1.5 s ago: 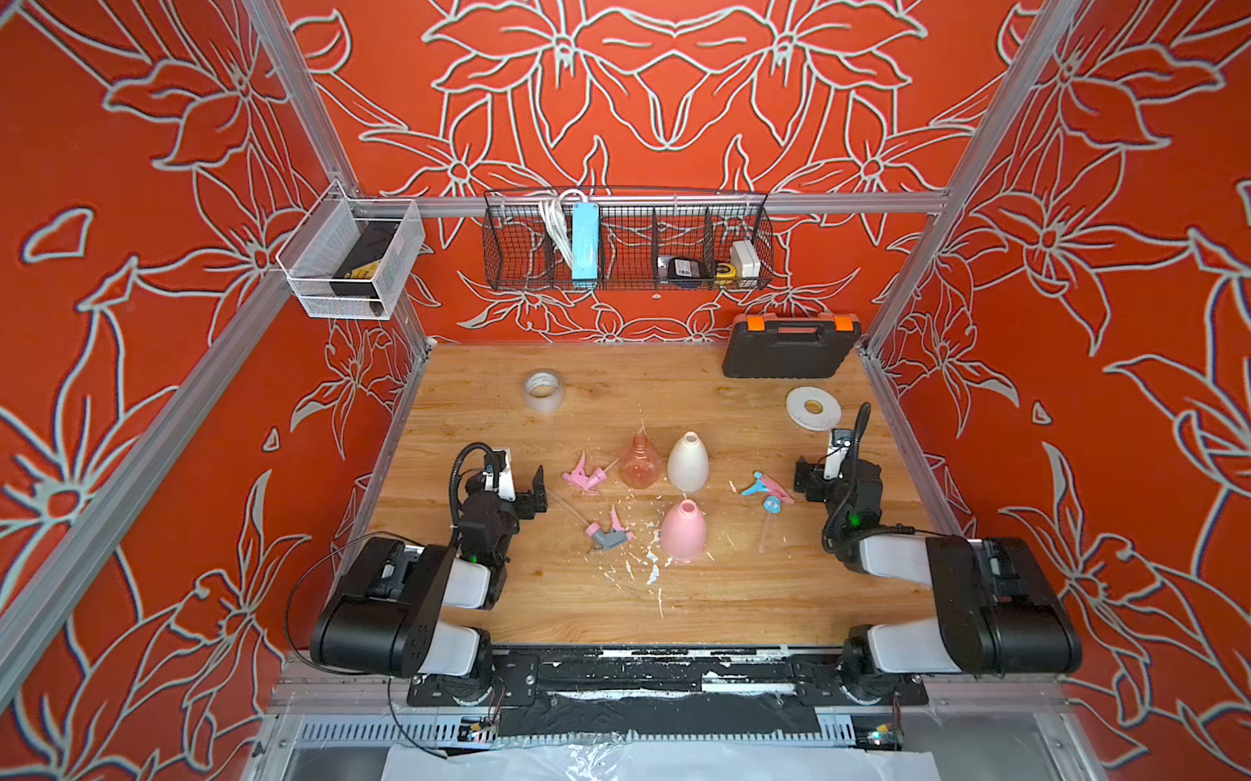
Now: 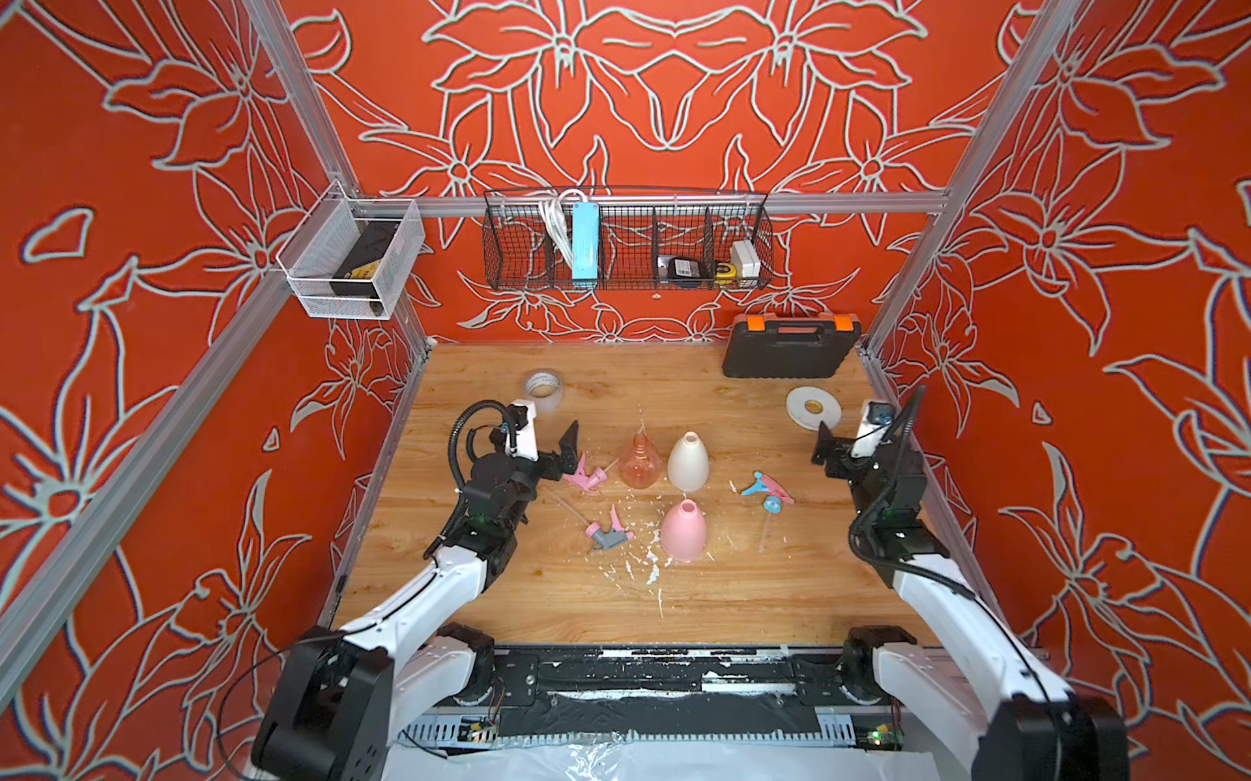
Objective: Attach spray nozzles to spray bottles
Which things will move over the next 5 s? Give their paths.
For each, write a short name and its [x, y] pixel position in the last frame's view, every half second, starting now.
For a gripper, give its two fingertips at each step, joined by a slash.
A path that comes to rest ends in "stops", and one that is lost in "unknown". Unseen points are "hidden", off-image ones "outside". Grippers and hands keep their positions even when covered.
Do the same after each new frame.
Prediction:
opaque pink spray bottle: [684, 529] [684, 529] [684, 529] [684, 529] [684, 529] [683, 531] [680, 534] [678, 537] [678, 537] [695, 531] [729, 510]
left gripper: [575, 422]/[575, 439] [563, 447]/[567, 467] [552, 472]/[560, 495] [549, 483]/[559, 506] [552, 484]/[562, 507] [554, 483]/[563, 507] [556, 482]/[564, 505] [557, 480]/[565, 504] [555, 485]/[562, 508] [577, 496]/[585, 514] [645, 536]/[671, 534]
right gripper: [815, 451]/[823, 422] [771, 448]/[776, 421] [727, 445]/[728, 420] [701, 460]/[704, 440] [686, 487]/[694, 474] [676, 500]/[689, 492] [670, 504]/[687, 499] [665, 506]/[686, 504] [667, 504]/[688, 501] [687, 501]/[703, 494] [737, 490]/[728, 470]

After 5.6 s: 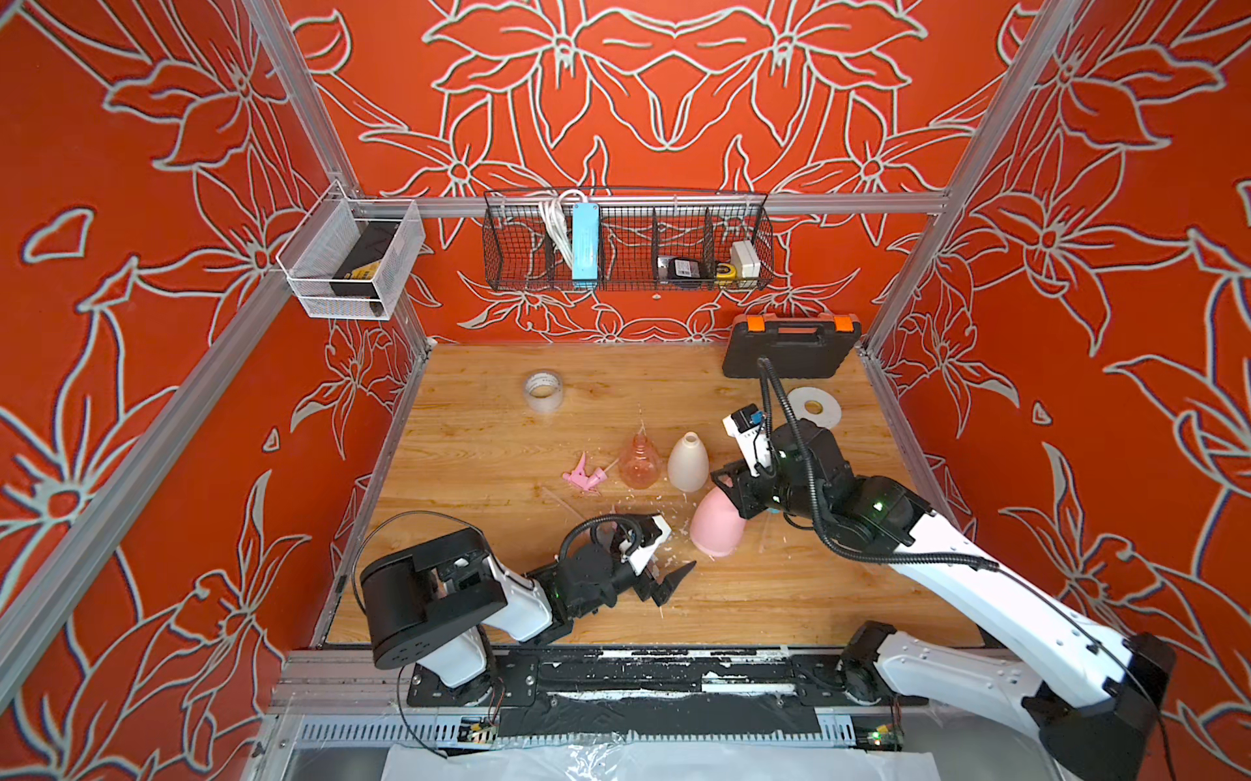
opaque pink spray bottle: [717, 521] [700, 523] [692, 525] [689, 524] [691, 514] [697, 499] [690, 471] [690, 504] stops
left gripper: [659, 541]/[696, 562] [663, 535]/[702, 566] [663, 528]/[700, 561] [663, 523]/[701, 558] [667, 514]/[705, 546] [673, 500]/[710, 529] [665, 474]/[704, 502] [667, 506]/[704, 535] stops
right gripper: [725, 498]/[711, 476] [710, 498]/[694, 476] [703, 498]/[686, 478] [699, 497]/[682, 477] [698, 487]/[680, 468] [698, 473]/[680, 454] [719, 430]/[704, 404] [774, 490]/[782, 474] [764, 504]/[774, 484] [760, 500]/[770, 483] [756, 497]/[766, 481]

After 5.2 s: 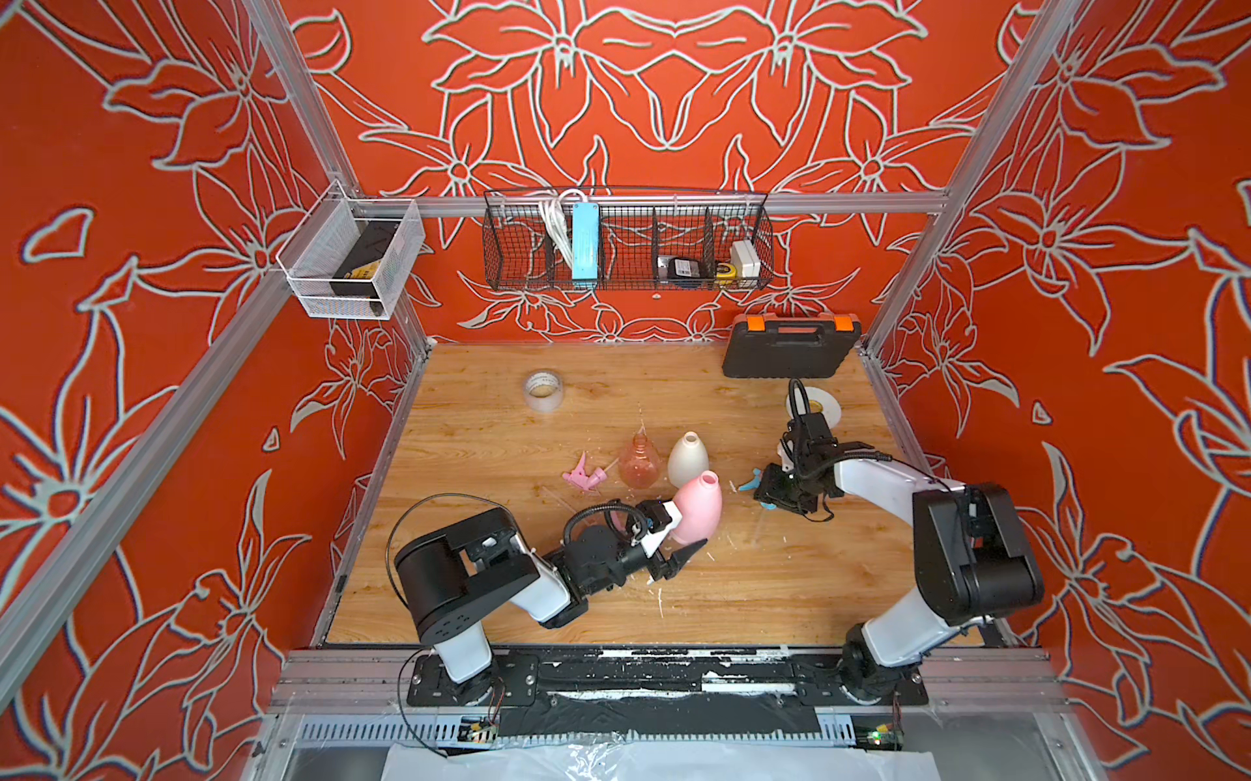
opaque pink spray bottle: [696, 508] [697, 508] [697, 509] [702, 513] [708, 517] [708, 517] [707, 516] [708, 492] [705, 468] [695, 467] [686, 473]
pink and blue spray nozzle: [764, 488] [768, 457] [772, 427] [762, 399] [738, 384] [726, 385] [721, 397] [713, 406] [711, 406] [698, 411] [680, 423]
left gripper: [670, 510]/[708, 541] [672, 510]/[708, 541] [673, 510]/[709, 541] [678, 514]/[713, 546] [682, 519]/[717, 553] [682, 519]/[717, 553] [681, 517]/[716, 552] [684, 493]/[721, 525] [683, 470]/[722, 499] [672, 469]/[711, 497] [663, 475]/[699, 504]
right gripper: [754, 496]/[764, 480] [760, 470]/[765, 454] [767, 445]/[766, 428] [760, 424]/[754, 407] [738, 414]/[728, 397] [726, 416]/[715, 398] [722, 428]/[711, 410] [717, 438]/[706, 421] [712, 440]/[701, 424] stops

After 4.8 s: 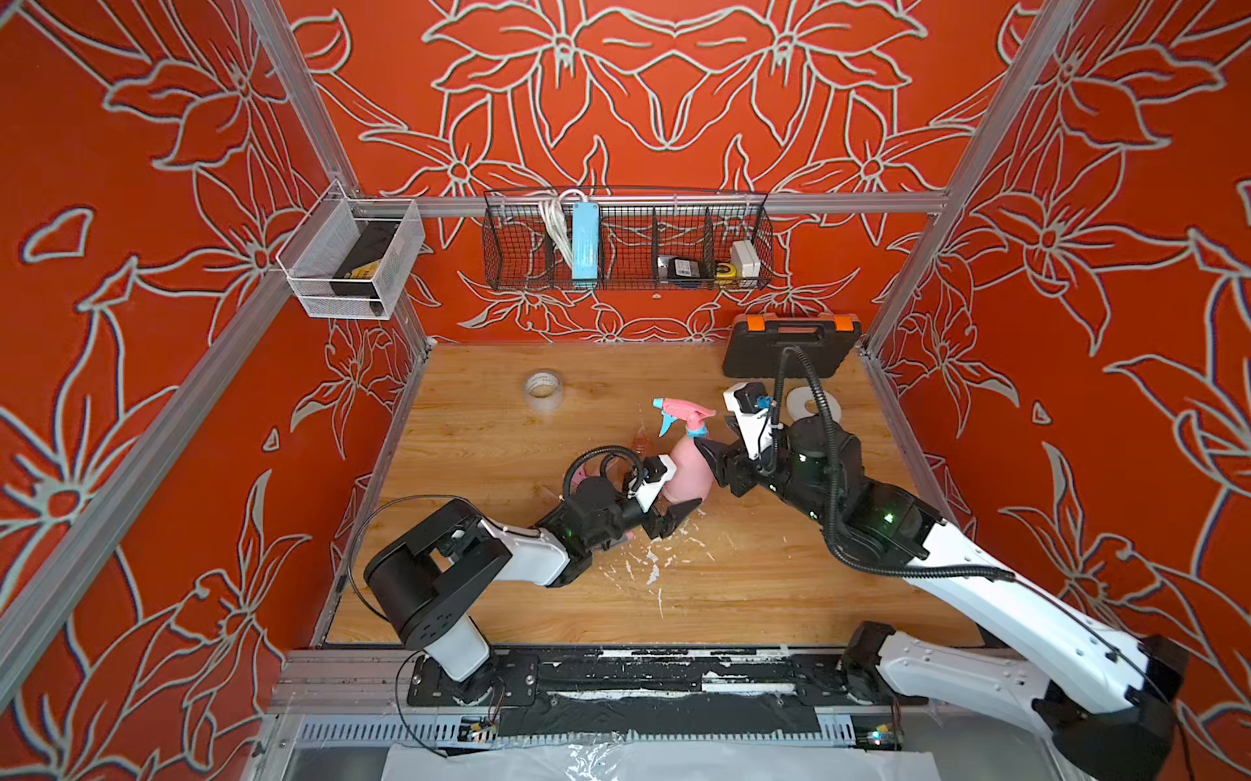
right gripper: [708, 457]/[694, 439] [699, 437]/[691, 420] [678, 441]/[694, 427] [679, 438]/[694, 425] [684, 434]/[697, 422] [688, 430]/[700, 420] [688, 426]/[702, 418] [688, 428]/[701, 418] [689, 429]/[698, 418] stops

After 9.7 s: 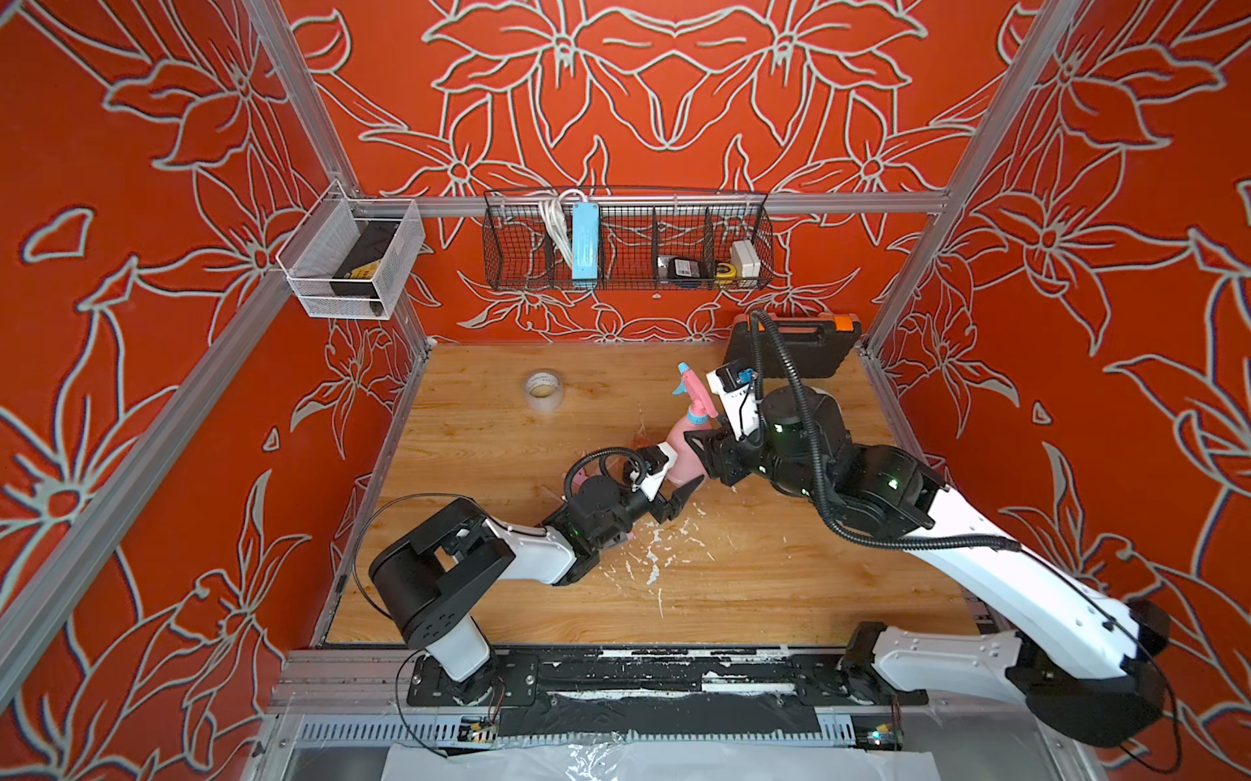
right gripper: [696, 449]/[684, 433] [670, 443]/[688, 430] [708, 433]/[737, 424] [686, 429]/[711, 415] [669, 426]/[693, 409] [680, 412]/[704, 399] [702, 396]/[722, 385] [691, 399]/[708, 383] [685, 401]/[701, 383] [688, 402]/[705, 389] [691, 408]/[710, 398]

